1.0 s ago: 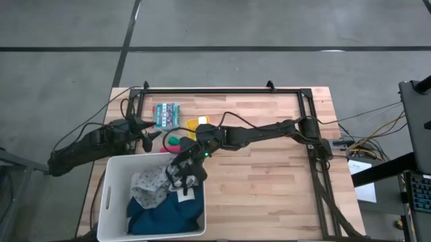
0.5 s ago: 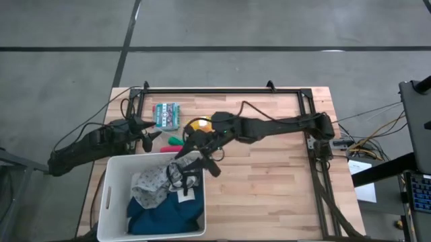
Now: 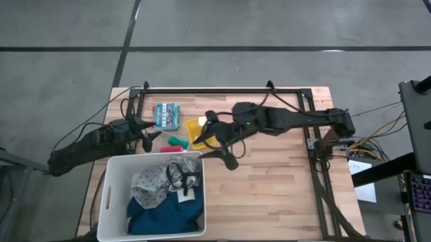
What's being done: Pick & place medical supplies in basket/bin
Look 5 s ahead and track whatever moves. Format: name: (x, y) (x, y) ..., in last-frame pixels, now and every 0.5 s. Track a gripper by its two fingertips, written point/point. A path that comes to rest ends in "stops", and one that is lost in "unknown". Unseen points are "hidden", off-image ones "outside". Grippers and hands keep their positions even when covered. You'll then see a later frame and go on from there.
robot's right gripper: (199, 158)/(194, 146) (218, 149)/(217, 139) (247, 135)/(247, 134) (270, 131)/(270, 131) (283, 133)/(283, 133) (284, 137)/(284, 137) (279, 141)/(279, 141) (275, 144)/(275, 144) (273, 148)/(273, 148) stops

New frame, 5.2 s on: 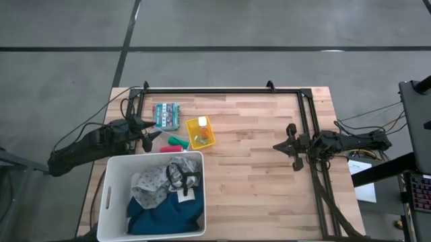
robot's left gripper: (156, 123)/(161, 131) (159, 124)/(163, 133) (160, 118)/(164, 129) (166, 118)/(171, 133) (167, 119)/(171, 134) stops

